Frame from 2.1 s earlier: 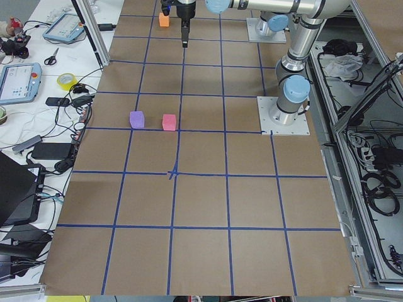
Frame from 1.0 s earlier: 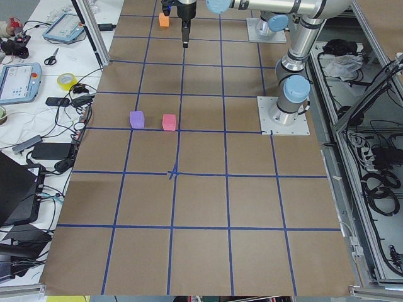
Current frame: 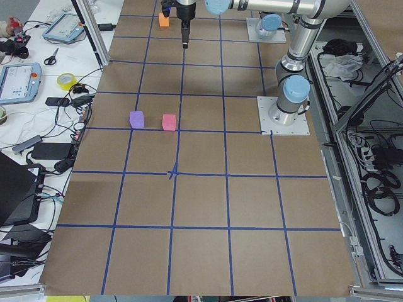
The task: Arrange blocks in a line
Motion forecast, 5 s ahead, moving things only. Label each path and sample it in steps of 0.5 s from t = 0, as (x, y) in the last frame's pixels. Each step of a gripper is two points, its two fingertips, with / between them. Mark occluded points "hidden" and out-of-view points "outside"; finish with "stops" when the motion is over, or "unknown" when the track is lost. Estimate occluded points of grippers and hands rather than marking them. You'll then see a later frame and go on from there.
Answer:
orange block: (164, 20) (164, 20) (164, 20) (164, 20) (162, 20) (160, 20) (155, 34) (154, 52) (157, 68) (159, 71) (161, 74)
robot's right gripper: outside (162, 7)/outside (163, 19)/(164, 11) (163, 22)/(164, 15) (163, 24)/(164, 19) (160, 24)/(161, 19) (151, 34)/(152, 29) (152, 59)/(151, 54) (157, 73)/(157, 68) (159, 77)/(159, 72) (159, 78)/(159, 72)

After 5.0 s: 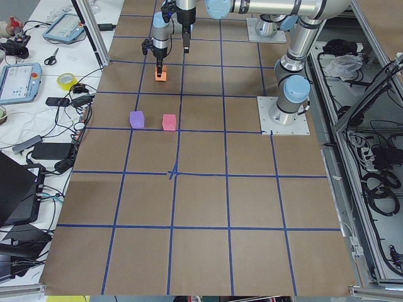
robot's left gripper: (187, 53)/(186, 41) (186, 54)/(186, 42) (186, 54)/(186, 42) (184, 55)/(184, 43) (171, 60)/(172, 48) (160, 66)/(162, 54) (157, 69)/(158, 58) (157, 71)/(159, 60) (157, 73)/(158, 63) (158, 76)/(158, 66) (159, 79)/(159, 70)
robot's right gripper: (159, 78)/(159, 72) (159, 77)/(159, 70) (154, 67)/(155, 58) (153, 40)/(155, 31) (165, 3)/outside outside outside stops

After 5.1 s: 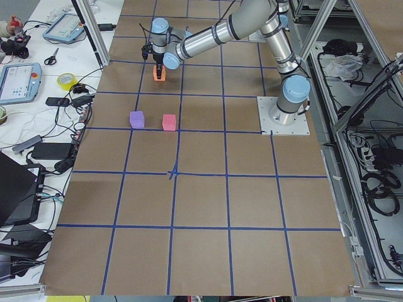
orange block: (159, 73) (156, 83) (153, 93) (149, 103) (150, 109) (151, 114) (151, 119) (152, 120) stops
robot's left gripper: (159, 79)/(159, 71) (156, 79)/(157, 73) (150, 92)/(151, 85) (149, 109)/(150, 101) (150, 116)/(151, 108) (150, 121)/(151, 113) (150, 124)/(152, 116) (152, 125)/(153, 117) (152, 126)/(153, 118) (152, 125)/(153, 113) (156, 106)/(159, 93)

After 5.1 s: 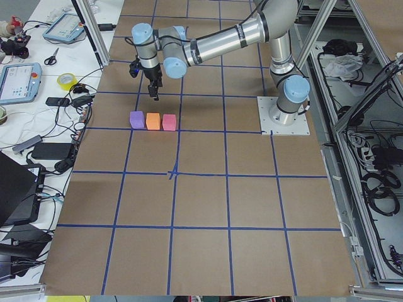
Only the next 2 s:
robot's left gripper: (157, 99)/(160, 87) (171, 60)/(174, 49) (182, 42)/(185, 31) (183, 41)/(185, 30) (186, 41)/(187, 30)

